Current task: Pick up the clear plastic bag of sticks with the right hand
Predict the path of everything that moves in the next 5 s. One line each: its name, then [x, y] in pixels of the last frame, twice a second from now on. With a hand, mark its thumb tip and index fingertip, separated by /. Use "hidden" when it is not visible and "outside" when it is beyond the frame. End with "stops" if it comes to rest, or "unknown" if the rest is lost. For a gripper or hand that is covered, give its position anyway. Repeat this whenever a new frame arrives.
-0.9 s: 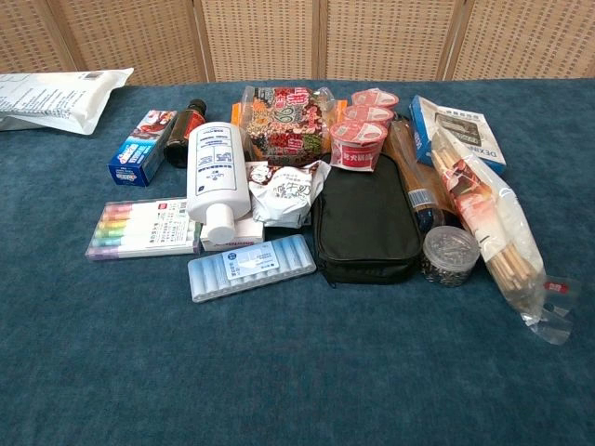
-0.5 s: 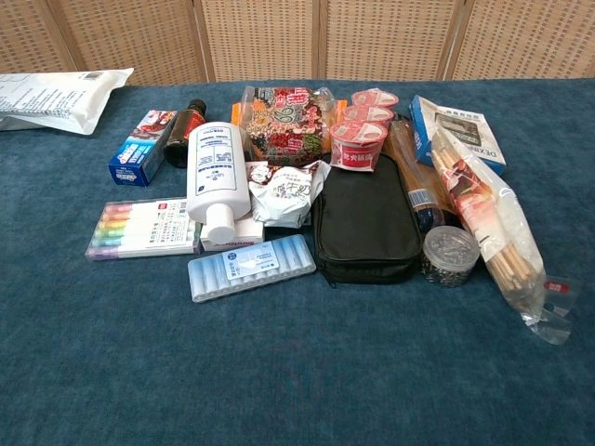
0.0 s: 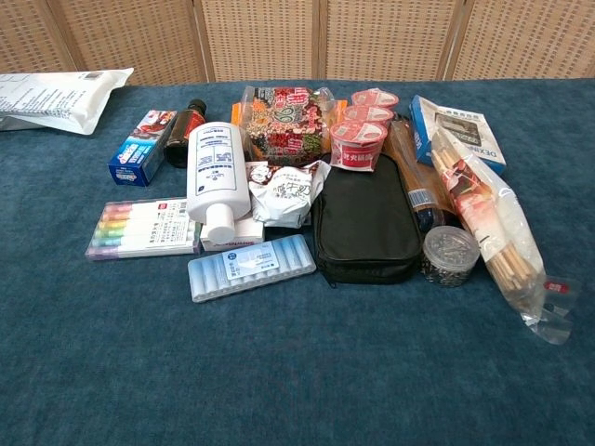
clear plastic bag of sticks: [496, 230] [496, 230] [496, 230] [496, 230] [496, 230] [496, 230] [496, 230] [499, 230] [517, 245] [543, 231] [541, 165]
right robot hand: outside outside [593, 181]/[533, 92] [573, 208]/[491, 125] [561, 216]/[470, 141] [549, 226]/[452, 159] [542, 241]/[440, 183] [546, 248]/[444, 199] [541, 243]/[481, 219] [549, 228]/[522, 212] [572, 153]/[537, 139]

